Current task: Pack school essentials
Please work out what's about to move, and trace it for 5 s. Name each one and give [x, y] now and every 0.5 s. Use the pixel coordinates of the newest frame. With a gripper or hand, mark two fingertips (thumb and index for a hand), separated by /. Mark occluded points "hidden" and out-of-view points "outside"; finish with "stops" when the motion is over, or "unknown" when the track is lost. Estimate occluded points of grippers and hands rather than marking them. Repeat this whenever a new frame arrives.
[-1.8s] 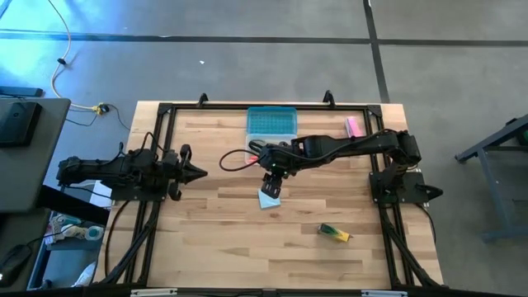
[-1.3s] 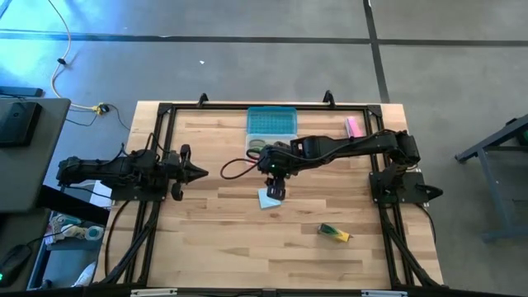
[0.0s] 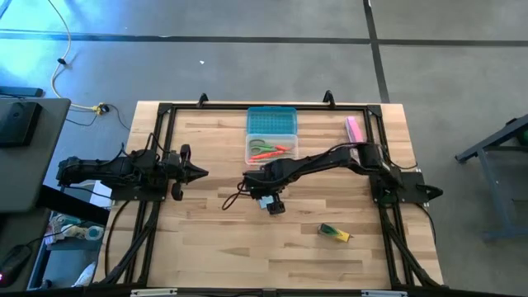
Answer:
light blue sticky note pad: [269, 197] [269, 197] [268, 197] [265, 186] [261, 168] [261, 156] [260, 149] stops
robot's right gripper: [270, 205]/[266, 186] [268, 207]/[264, 188] [266, 206]/[265, 188] [259, 205]/[262, 188] [253, 178]/[259, 161] [259, 153]/[261, 136] [260, 157]/[263, 138] [264, 152]/[272, 136] [279, 170]/[288, 152] [296, 183]/[304, 163] [310, 189]/[313, 167]

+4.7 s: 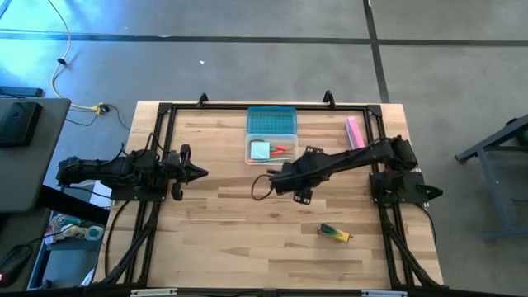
yellow and green crayon box: [335, 233] [335, 233] [335, 233] [335, 233] hidden hidden hidden [310, 241] [287, 223] [257, 200] [245, 184]
robot's left gripper: [208, 173]/[208, 174] [208, 172]/[208, 172] [208, 171]/[208, 172] [208, 172]/[208, 172] [208, 172]/[208, 172] [208, 172]/[208, 172] [208, 172]/[208, 172] [209, 172]/[208, 175] [208, 178]/[206, 182] [207, 182]/[202, 189] [211, 172]/[206, 176]
robot's right gripper: [304, 184]/[310, 163] [312, 187]/[316, 165] [328, 192]/[336, 171] [332, 221]/[340, 201] [333, 240]/[341, 220] [335, 247]/[342, 230] [335, 243]/[339, 235] [321, 248]/[323, 244] [275, 235]/[278, 232] [253, 204]/[255, 202] [249, 188]/[250, 186]

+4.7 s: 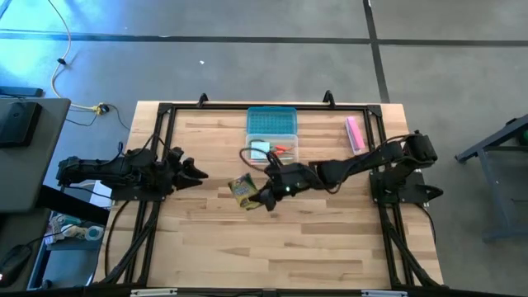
yellow and green crayon box: [245, 191] [246, 181] [248, 181] [251, 182] [251, 184] [252, 181] [255, 165] [254, 135] [250, 121] [248, 112] [248, 113]
robot's left gripper: [208, 177]/[203, 183] [216, 171]/[213, 175] [231, 167]/[231, 172] [244, 174]/[243, 179] [247, 180]/[246, 182] [246, 181]/[246, 183] [250, 162]/[250, 163] [249, 132]/[249, 131] [243, 111]/[243, 110] stops
robot's right gripper: [250, 197]/[251, 195] [250, 185]/[251, 183] [253, 182]/[254, 181] [254, 186]/[255, 184] [256, 188]/[256, 187] [256, 183]/[257, 180] [268, 149]/[268, 146] [286, 111]/[286, 109] [280, 105]/[280, 104] [267, 107]/[268, 106] [260, 113]/[261, 112]

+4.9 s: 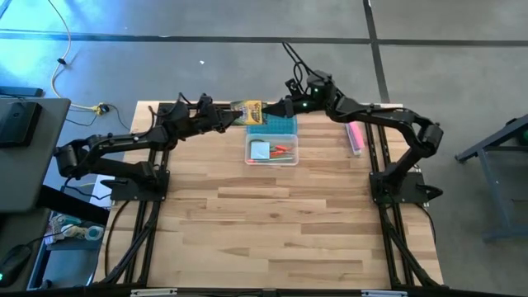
yellow and green crayon box: [248, 113] [248, 114] [248, 115] [248, 116] [249, 116] [249, 116] [259, 110] [272, 110] [277, 136] [274, 146] [269, 147]
robot's left gripper: [244, 114]/[243, 112] [244, 114]/[244, 113] [244, 115]/[244, 114] [244, 115]/[244, 114] [244, 115]/[244, 114] [244, 116]/[245, 118] [237, 104]/[239, 107] [234, 101]/[234, 104] stops
robot's right gripper: [262, 112]/[262, 111] [260, 115]/[261, 114] [264, 114]/[264, 114] [258, 115]/[259, 115] [257, 118]/[259, 117] [258, 118]/[259, 118] [265, 107]/[266, 107] [281, 109]/[282, 109] [281, 139]/[283, 139] [277, 147]/[279, 148] [269, 147]/[272, 148]

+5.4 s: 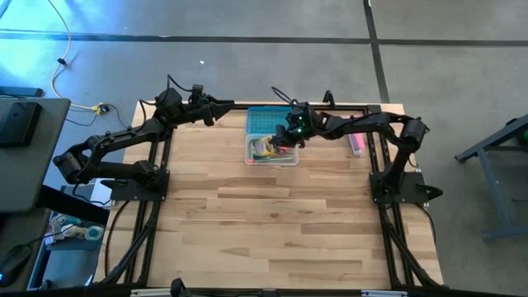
clear pencil box with blue lid: [271, 136] [271, 136] [271, 136] [271, 136] [271, 136] [271, 136] [271, 136] [269, 137] [271, 135] [275, 135] [282, 133]
human hand: outside outside outside outside [326, 281]/[342, 269] [315, 283]/[330, 270] [310, 283]/[325, 270] [312, 285]/[327, 273] [316, 290]/[330, 278] [318, 295]/[332, 283] outside
robot's left gripper: [234, 101]/[234, 104] [234, 101]/[235, 104] [238, 118]/[239, 125] [236, 144]/[239, 153] [238, 157]/[243, 164] [240, 163]/[246, 169] [242, 162]/[249, 167] [243, 161]/[249, 166] [243, 159]/[250, 163] [249, 161]/[256, 165] [250, 158]/[258, 161]
robot's right gripper: [269, 143]/[274, 145] [278, 142]/[284, 144] [295, 112]/[302, 113] [308, 86]/[314, 86] [301, 83]/[308, 80] [289, 102]/[294, 101] [286, 109]/[290, 107] stops

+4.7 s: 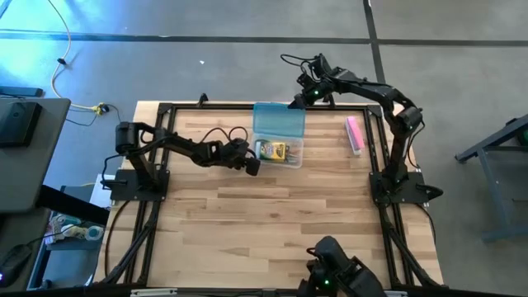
light blue sticky note pad: [265, 150] [266, 146] [267, 144] [267, 144] [267, 144] [267, 144] [263, 142] [260, 140] [259, 136] stops
yellow and green crayon box: [273, 151] [275, 148] [275, 148] [275, 148] [275, 148] [274, 147] [270, 146] [266, 144] [266, 139] stops
robot's left gripper: [251, 160]/[259, 163] [249, 155]/[258, 157] [249, 154]/[257, 157] [249, 154]/[257, 157] [249, 154]/[257, 157] [251, 155]/[259, 157] [252, 154]/[260, 156] [252, 152]/[260, 154] [251, 145]/[260, 147] stops
robot's right gripper: [287, 109]/[291, 107] [287, 116]/[291, 114] [295, 108]/[300, 104] [305, 113]/[309, 107] [306, 111]/[309, 107] [306, 112]/[306, 111] [301, 106]/[302, 106] [299, 103]/[299, 103] [297, 103]/[297, 103] [294, 110]/[294, 109] [288, 122]/[289, 119]

